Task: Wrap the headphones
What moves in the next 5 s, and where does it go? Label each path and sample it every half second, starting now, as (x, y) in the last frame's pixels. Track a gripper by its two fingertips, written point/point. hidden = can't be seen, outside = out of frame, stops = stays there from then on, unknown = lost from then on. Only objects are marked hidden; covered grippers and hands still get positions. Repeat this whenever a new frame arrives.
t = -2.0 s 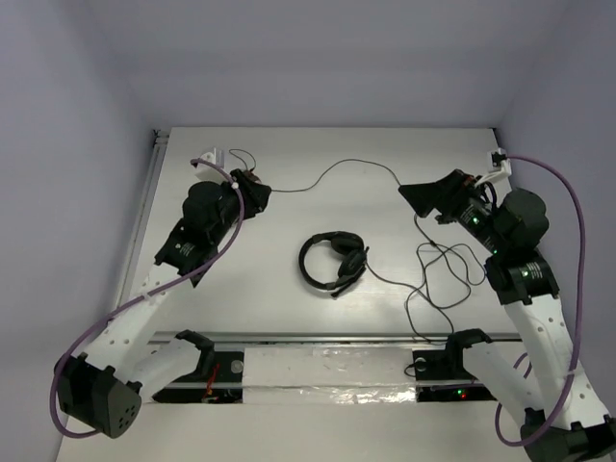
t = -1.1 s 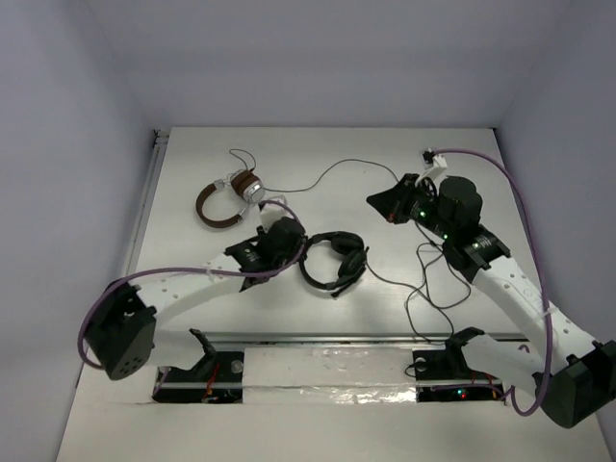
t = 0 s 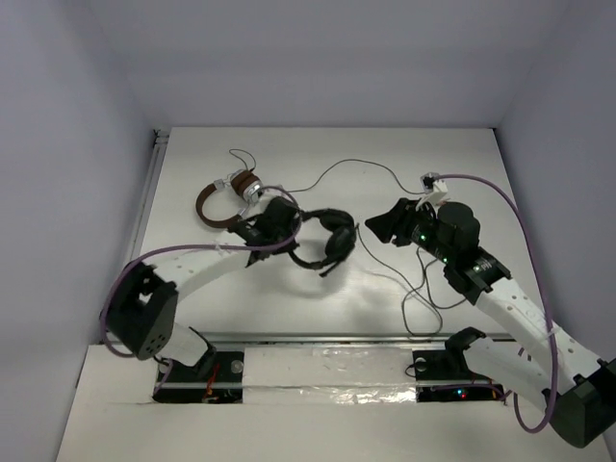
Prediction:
black wired headset: (323, 240) (307, 203) (293, 161) (293, 151) (293, 147) (289, 167) (291, 162) (299, 176) (317, 234) (326, 259) (327, 239)
robot's left gripper: (290, 244)/(292, 243) (271, 202)/(273, 202) (255, 151)/(257, 151) (258, 144)/(260, 144) (261, 143)/(263, 143) (276, 192)/(277, 191) (261, 173)/(262, 171) (268, 195)/(270, 194) (279, 235)/(281, 235) (295, 258)/(297, 259) (297, 231)/(299, 232)
robot's right gripper: (366, 220)/(376, 219) (349, 218)/(366, 213) (346, 216)/(358, 212) (334, 218)/(345, 213) (333, 220)/(333, 220) (323, 243)/(323, 243) (301, 283)/(301, 283) (300, 296)/(300, 296) (339, 258)/(339, 258) (351, 221)/(351, 221) (352, 212)/(352, 212)

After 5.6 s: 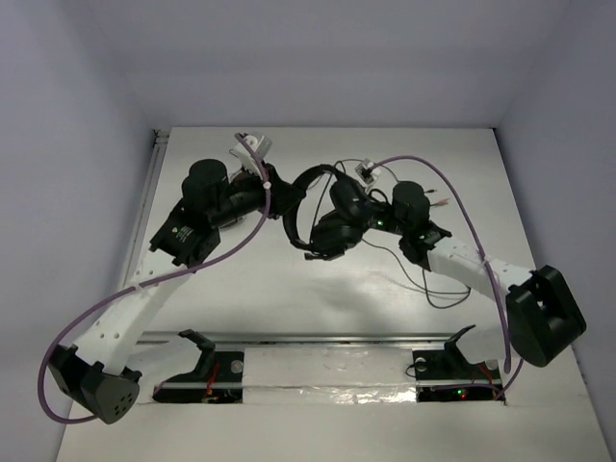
black wired headset: (328, 213) (315, 171) (300, 130) (302, 142) (312, 165) (322, 188) (323, 221) (319, 239) (321, 248) (327, 238) (331, 208)
robot's left gripper: (303, 191)/(305, 191) (289, 153)/(291, 153) (269, 131)/(271, 130) (255, 169)/(257, 169) (276, 216)/(278, 216) (281, 195)/(283, 195) (292, 220)/(294, 220) (281, 234)/(283, 234) (281, 241)/(283, 241) (300, 227)/(302, 227) (306, 195)/(307, 195)
robot's right gripper: (318, 221)/(320, 219) (324, 253)/(325, 252) (313, 303)/(313, 303) (319, 295)/(319, 295) (324, 274)/(324, 274) (317, 315)/(317, 315) (295, 283)/(295, 283) (327, 246)/(327, 246) (345, 195)/(345, 195) (341, 192)/(341, 192) (319, 229)/(319, 229)

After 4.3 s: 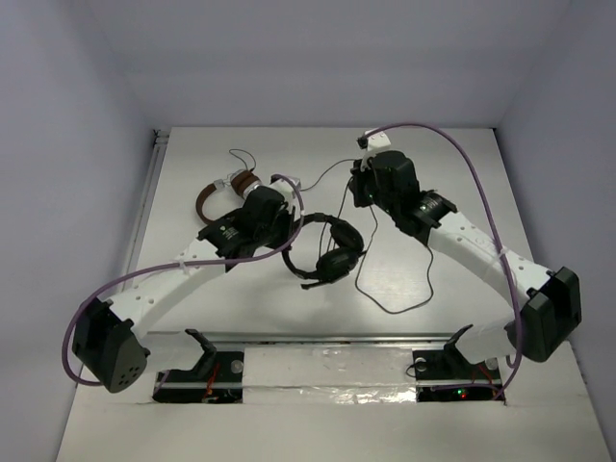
black wired headset: (324, 249) (330, 225) (331, 189) (313, 136) (311, 157) (314, 198) (316, 238) (326, 252) (337, 217) (327, 166) (306, 163)
robot's left gripper: (291, 236)/(293, 237) (302, 210)/(303, 210) (302, 169)/(304, 169) (279, 129)/(281, 129) (248, 147)/(250, 147) (263, 197)/(265, 198) (277, 223)/(279, 224) (291, 232)/(293, 233) (305, 195)/(307, 196) (291, 154)/(293, 154) (259, 159)/(261, 158)
robot's right gripper: (350, 184)/(350, 184) (329, 214)/(329, 214) (314, 236)/(314, 235) (297, 286)/(297, 286) (298, 331)/(298, 331) (319, 284)/(319, 284) (350, 232)/(350, 232) (362, 189)/(362, 189) (330, 236)/(330, 235) (312, 265)/(312, 265) (305, 323)/(305, 323)

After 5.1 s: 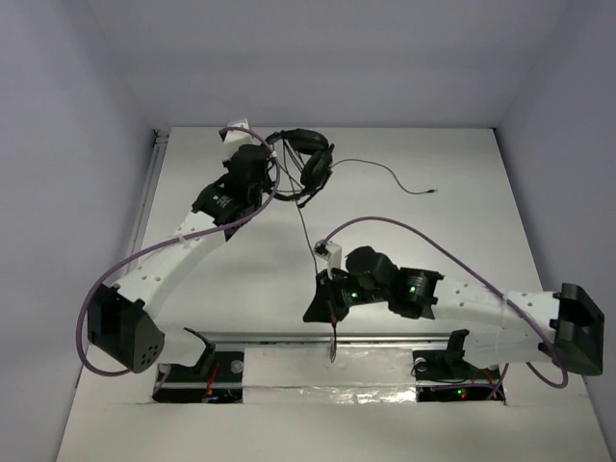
black wired headset: (300, 166) (309, 197) (318, 253) (332, 260) (336, 229) (337, 205) (336, 185) (338, 209) (336, 238) (334, 249) (334, 258)
robot's left gripper: (258, 171)/(260, 170) (267, 197)/(269, 197) (280, 237)/(282, 237) (301, 238)/(303, 240) (308, 205)/(310, 206) (302, 174)/(304, 174) (294, 176)/(296, 175) (302, 209)/(304, 209) (300, 243)/(302, 242) (304, 250)/(306, 249) (308, 256)/(310, 256)
robot's right gripper: (302, 319)/(302, 319) (312, 293)/(312, 293) (353, 224)/(353, 224) (364, 215)/(364, 215) (327, 242)/(327, 242) (324, 246)/(324, 246) (308, 265)/(308, 265) (300, 258)/(300, 258) (304, 253)/(307, 255) (308, 255)/(316, 258) (317, 252)/(329, 256)

